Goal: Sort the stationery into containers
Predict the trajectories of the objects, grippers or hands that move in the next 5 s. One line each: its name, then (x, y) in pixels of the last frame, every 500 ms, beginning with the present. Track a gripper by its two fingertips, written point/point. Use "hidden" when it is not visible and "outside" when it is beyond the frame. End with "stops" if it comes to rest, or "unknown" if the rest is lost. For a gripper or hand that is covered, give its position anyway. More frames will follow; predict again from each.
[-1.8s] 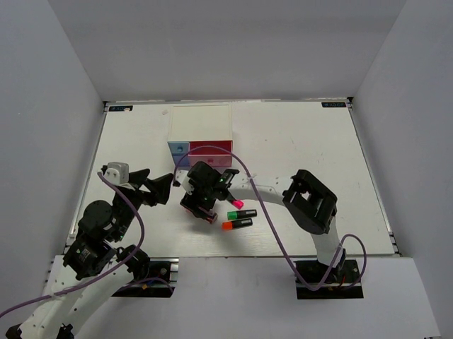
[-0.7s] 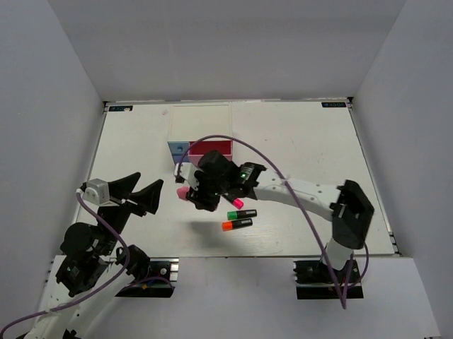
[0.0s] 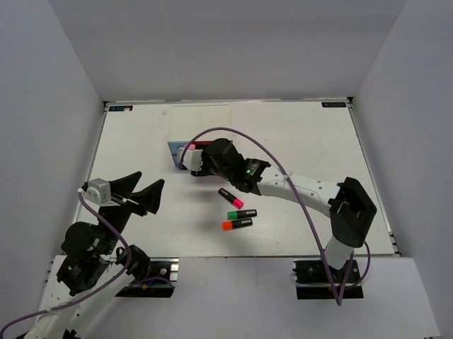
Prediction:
pink-capped pencil tube: (207, 150) (205, 141) (208, 139) hidden hidden hidden hidden hidden hidden hidden hidden
robot's right gripper: (204, 160)/(206, 147) (208, 148)/(209, 136) (206, 145)/(206, 132) (207, 151)/(206, 139) (209, 153)/(207, 140) (209, 153)/(207, 136) (205, 142)/(205, 142) (207, 160)/(205, 136) (208, 163)/(206, 140) (208, 158)/(208, 135) (210, 150)/(211, 130)

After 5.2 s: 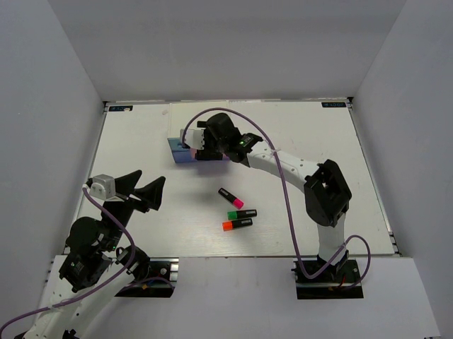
wide blue drawer: (201, 154) (201, 153) (201, 153) (201, 153) (202, 153) (202, 153) (202, 153) (202, 153) (202, 153) (201, 155) (199, 165)
robot's left gripper: (141, 170)/(163, 176) (141, 170)/(163, 176) (141, 169)/(163, 175) (180, 171)/(187, 173) (203, 192)/(214, 191) (195, 177)/(207, 170) (197, 163)/(204, 157) (198, 158)/(203, 153) (200, 157)/(203, 154) (200, 160)/(202, 158) (198, 172)/(200, 170)
robot's right gripper: (209, 149)/(211, 128) (208, 141)/(211, 122) (209, 138)/(212, 119) (226, 139)/(230, 131) (252, 153)/(261, 144) (265, 146)/(276, 137) (265, 147)/(276, 139) (264, 148)/(275, 140) stops

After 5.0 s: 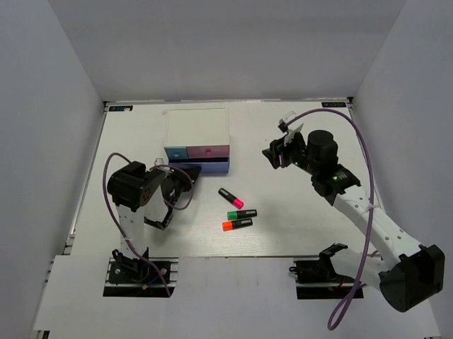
robot's left gripper: (198, 172)/(200, 170) (199, 172)/(200, 170) (199, 172)/(200, 170) (199, 172)/(201, 170) (200, 172)/(201, 170) (199, 174)/(200, 172) (197, 177)/(199, 175) (196, 180)/(198, 178) (196, 186)/(203, 178) (191, 182)/(199, 176) (171, 167)/(186, 167)
robot's right gripper: (263, 150)/(273, 142) (250, 168)/(257, 153) (222, 157)/(223, 137) (218, 153)/(218, 135) (215, 146)/(216, 139) (214, 144)/(214, 139) (211, 143)/(212, 138) (210, 144)/(211, 137) (210, 149)/(215, 130) (218, 147)/(225, 124) (240, 169)/(241, 165)

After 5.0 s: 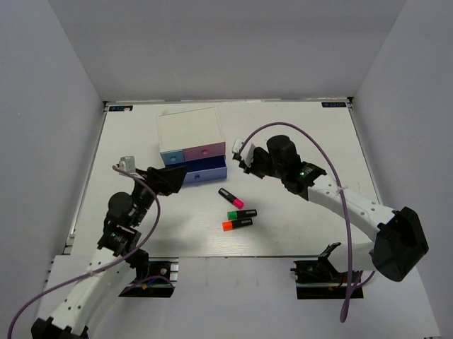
pink highlighter: (231, 198) (231, 198) (231, 198) (232, 198) (228, 201) (217, 191) hidden hidden hidden hidden hidden
robot's left gripper: (173, 167)/(187, 166) (175, 173)/(192, 176) (161, 169)/(182, 177) (159, 170)/(180, 179) (159, 170)/(180, 179) (159, 170)/(180, 179) (158, 170)/(179, 179) (155, 170)/(177, 178) (157, 170)/(177, 178) (196, 176)/(201, 179) (228, 190)/(237, 196)
robot's right gripper: (241, 165)/(242, 161) (233, 194)/(239, 179) (231, 199)/(239, 185) (228, 204)/(236, 189) (227, 205)/(229, 199) (217, 194)/(218, 187) (206, 166)/(206, 159) (205, 165)/(205, 154) (208, 164)/(208, 157) (245, 160)/(251, 152) (273, 147)/(288, 137)

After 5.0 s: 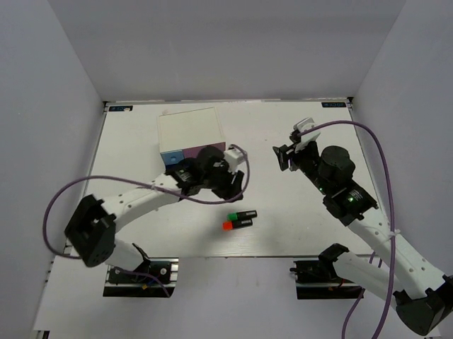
green highlighter: (242, 215) (242, 215) (242, 215) (240, 212) (234, 207) hidden hidden hidden hidden hidden hidden
robot's left gripper: (233, 190)/(242, 197) (236, 205)/(244, 215) (237, 208)/(245, 219) (238, 211)/(242, 218) (231, 205)/(235, 211) (216, 171)/(221, 177) (209, 156)/(212, 162) (206, 151)/(208, 157) (203, 151)/(206, 158) (200, 150)/(206, 163) (208, 158)/(214, 168)
robot's right gripper: (274, 146)/(289, 137) (277, 147)/(293, 137) (276, 148)/(292, 138) (276, 149)/(292, 139) (275, 151)/(299, 137) (276, 151)/(300, 137) (278, 151)/(302, 136) (277, 153)/(300, 139) (277, 154)/(300, 139) (276, 155)/(299, 139) (274, 157)/(296, 142)

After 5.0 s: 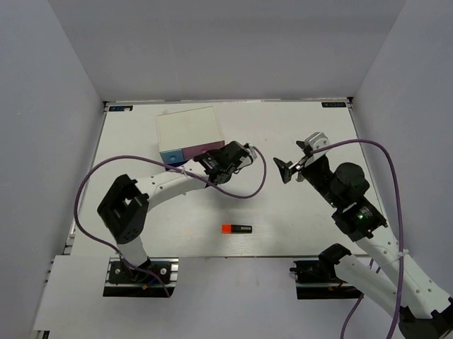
orange highlighter: (237, 229) (237, 229) (237, 229) (237, 229) (237, 227) (231, 214) hidden hidden hidden hidden hidden
robot's left gripper: (208, 158)/(214, 168) (202, 170)/(205, 172) (181, 176)/(200, 183) (172, 173)/(190, 181) (173, 174)/(191, 182) (171, 174)/(189, 182) (166, 174)/(183, 183) stops
robot's right gripper: (274, 157)/(296, 142) (262, 178)/(267, 168) (244, 219)/(243, 200) (237, 235)/(234, 216) (234, 232)/(232, 218) (229, 217)/(228, 211) (206, 177)/(206, 170) (197, 164)/(197, 157) (198, 165)/(197, 154) (192, 165)/(192, 165) (189, 178)/(189, 178)

